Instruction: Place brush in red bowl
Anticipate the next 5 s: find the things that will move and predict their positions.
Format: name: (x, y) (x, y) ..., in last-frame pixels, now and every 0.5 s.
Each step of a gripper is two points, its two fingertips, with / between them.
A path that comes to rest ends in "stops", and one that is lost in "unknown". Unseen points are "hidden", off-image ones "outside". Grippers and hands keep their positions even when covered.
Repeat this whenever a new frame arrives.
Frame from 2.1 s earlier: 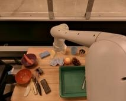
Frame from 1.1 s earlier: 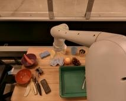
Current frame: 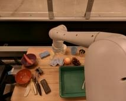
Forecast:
robot's right gripper: (53, 59)/(64, 53) (50, 63)/(60, 56) (44, 65)/(54, 58) (42, 65)/(53, 58) (41, 70)/(52, 63) (38, 74)/(50, 68) (35, 77)/(47, 70) (35, 77)/(47, 70) (35, 79)/(46, 73) (34, 80)/(45, 73) (34, 81)/(46, 74)

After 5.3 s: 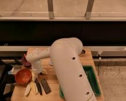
black-handled brush: (39, 81) (41, 77) (44, 74) (44, 71) (39, 72) (34, 72) (30, 74) (30, 75) (30, 76) (30, 76) (30, 77)
black remote control: (46, 86) (49, 84) (52, 81) (54, 80) stops
robot's right gripper: (36, 80)/(46, 75) (40, 78)/(43, 76) (43, 75)/(43, 75) (46, 70)/(47, 70) (40, 69)/(40, 69) (32, 72)/(33, 71) (29, 76)/(29, 76) (29, 77)/(29, 76) (29, 78)/(29, 77) (29, 80)/(31, 76) (27, 82)/(31, 75)

